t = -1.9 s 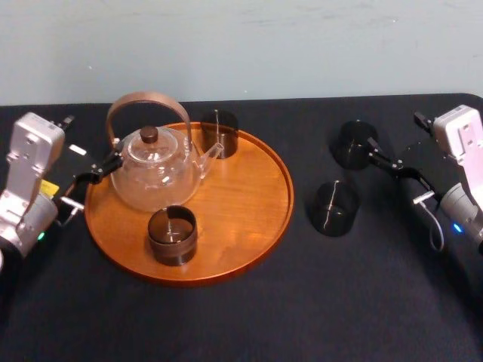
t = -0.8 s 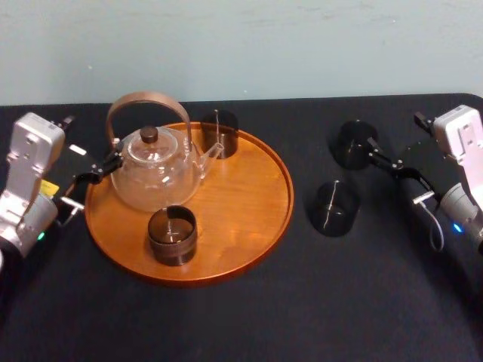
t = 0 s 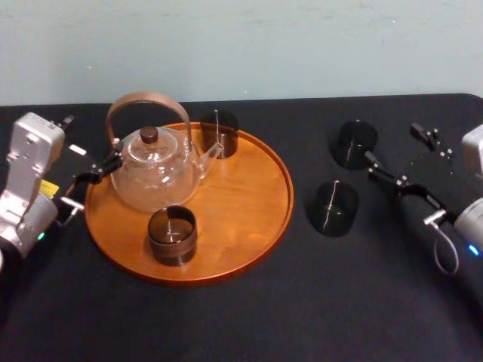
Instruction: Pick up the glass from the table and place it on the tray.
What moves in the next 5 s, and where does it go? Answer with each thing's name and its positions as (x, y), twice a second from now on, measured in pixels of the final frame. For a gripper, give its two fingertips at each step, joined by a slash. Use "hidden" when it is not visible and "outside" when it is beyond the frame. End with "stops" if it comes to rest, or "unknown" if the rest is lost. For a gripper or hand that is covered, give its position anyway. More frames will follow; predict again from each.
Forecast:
smoked glass cup: (335, 208) (335, 208) (335, 208) (335, 208) (335, 208) (335, 206) (334, 205) (332, 204) (328, 200) (315, 185) (297, 171)
robot's right gripper: (368, 158)/(410, 134) (336, 199)/(376, 171) (329, 227)/(367, 200) (336, 227)/(374, 202) (329, 231)/(365, 207) (323, 223)/(358, 200) (314, 218)/(348, 195) (310, 212)/(343, 190) (310, 211)/(340, 191) (298, 201)/(326, 178) (275, 185)/(304, 159)

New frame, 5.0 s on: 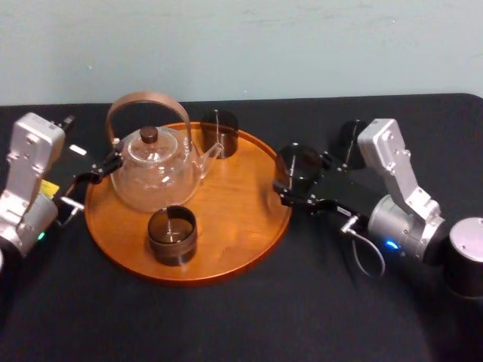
smoked glass cup: (297, 171) (262, 175) (239, 183) (226, 197) (223, 209) (221, 215) (217, 219) (217, 222) stops
robot's right gripper: (275, 185)/(304, 159) (240, 190)/(266, 162) (215, 198)/(240, 168) (206, 214)/(229, 183) (205, 226)/(228, 195) (202, 233)/(225, 203) (199, 236)/(222, 206) (199, 239)/(224, 206) (200, 244)/(225, 210) (212, 245)/(237, 212) (223, 250)/(250, 216)

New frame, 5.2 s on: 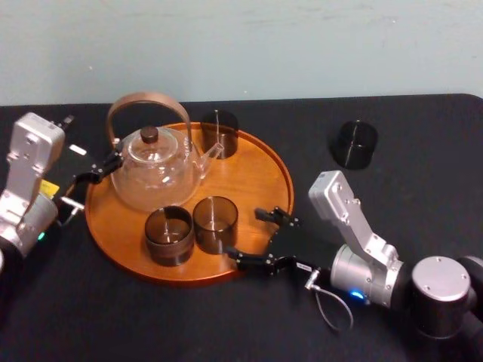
robot's right gripper: (229, 251)/(256, 217) (275, 233)/(306, 204) (324, 204)/(358, 180) (342, 194)/(377, 174) (357, 181)/(392, 163) (358, 163)/(393, 146) (347, 156)/(381, 138) (344, 155)/(377, 139) (337, 151)/(370, 134) (338, 150)/(368, 135) (337, 151)/(366, 136)

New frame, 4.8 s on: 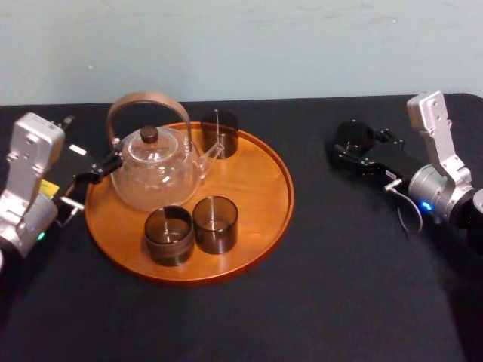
smoked glass cup: (352, 144) (346, 142) (338, 137) (323, 136) (310, 140) (297, 143) (284, 147) (271, 150) stops
robot's right gripper: (339, 150)/(368, 135) (332, 148)/(361, 132) (323, 144)/(353, 125) (308, 144)/(337, 123) (296, 148)/(324, 125) (281, 152)/(308, 128) (267, 156)/(293, 131) (255, 161)/(280, 136) stops

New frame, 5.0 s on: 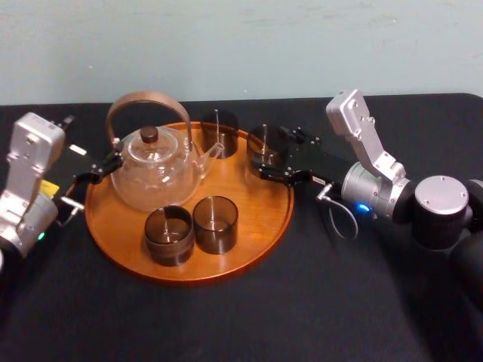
smoked glass cup: (268, 151) (267, 151) (270, 150) (267, 154) (262, 159) (257, 164) (254, 169) (252, 174) stops
robot's right gripper: (254, 161)/(280, 136) (254, 163)/(279, 137) (256, 162)/(282, 136) (254, 165)/(279, 140) (246, 170)/(271, 145) (242, 176)/(266, 150) (241, 179)/(265, 153) (240, 180)/(266, 152) (245, 185)/(272, 158) (260, 194)/(287, 166) (296, 175)/(327, 147)

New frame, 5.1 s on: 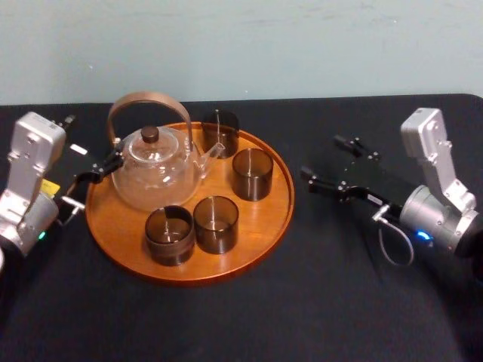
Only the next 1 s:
robot's right gripper: (304, 171)/(335, 144) (337, 153)/(373, 129) (336, 154)/(371, 130)

